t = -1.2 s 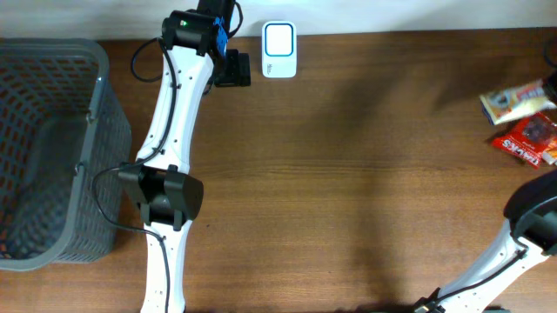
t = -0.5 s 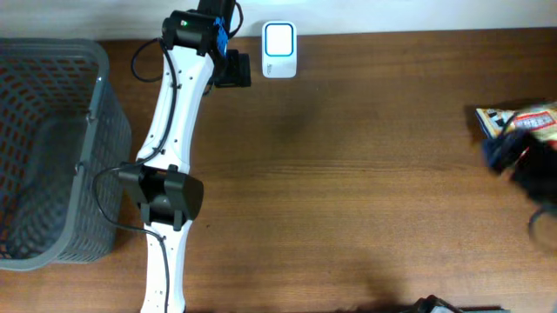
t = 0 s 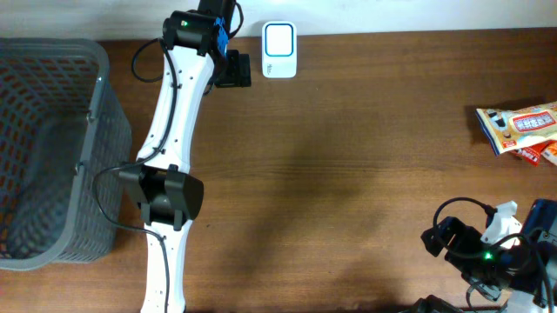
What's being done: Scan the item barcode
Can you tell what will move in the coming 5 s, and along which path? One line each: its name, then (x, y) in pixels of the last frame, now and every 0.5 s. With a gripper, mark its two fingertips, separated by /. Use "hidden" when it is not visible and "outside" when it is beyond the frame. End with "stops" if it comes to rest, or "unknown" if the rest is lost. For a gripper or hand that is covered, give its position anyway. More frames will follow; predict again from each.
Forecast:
robot's left gripper: (198, 82)/(240, 79) (198, 82)/(240, 80) (198, 82)/(240, 79) (198, 82)/(240, 80) (198, 82)/(240, 80) (197, 82)/(240, 80) (199, 109)/(245, 119) (157, 182)/(206, 186) (139, 199)/(187, 197) stops
robot's right gripper: (424, 236)/(462, 267) (386, 217)/(433, 203) (383, 220)/(430, 204) (382, 196)/(429, 183) (385, 192)/(430, 186) stops

